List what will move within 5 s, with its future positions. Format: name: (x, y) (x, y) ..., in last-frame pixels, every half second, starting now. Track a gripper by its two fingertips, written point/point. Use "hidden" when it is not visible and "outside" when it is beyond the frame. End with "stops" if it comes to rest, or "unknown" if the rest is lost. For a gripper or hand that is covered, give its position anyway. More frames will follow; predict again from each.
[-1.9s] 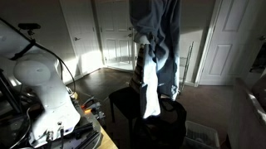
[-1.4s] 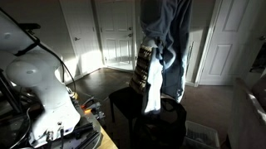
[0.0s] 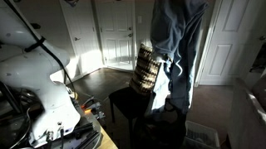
blue garment: (175, 50) (170, 56) (165, 61) (160, 66) (158, 70) (156, 72) (159, 74) (162, 77) (165, 83) (166, 84) (164, 91)
gripper: outside outside outside (164, 12)/(164, 11) (161, 20)/(161, 19) (157, 23)/(157, 22) (165, 20)/(165, 19) (167, 34)/(167, 32) (173, 48)/(173, 47) (173, 47)/(174, 46) (170, 53)/(171, 52)

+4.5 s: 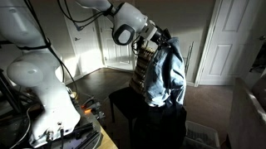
blue garment: (166, 84) (164, 91) (163, 98) (161, 104) (163, 99) (164, 98) (161, 103) (160, 105) (159, 106) stops
gripper: (173, 47)/(174, 46) (171, 52)/(171, 51) (166, 72)/(167, 71) (169, 83)/(169, 82) (173, 78)/(173, 77) (172, 75)/(173, 74) (166, 84)/(166, 83) (159, 87)/(159, 86) stops

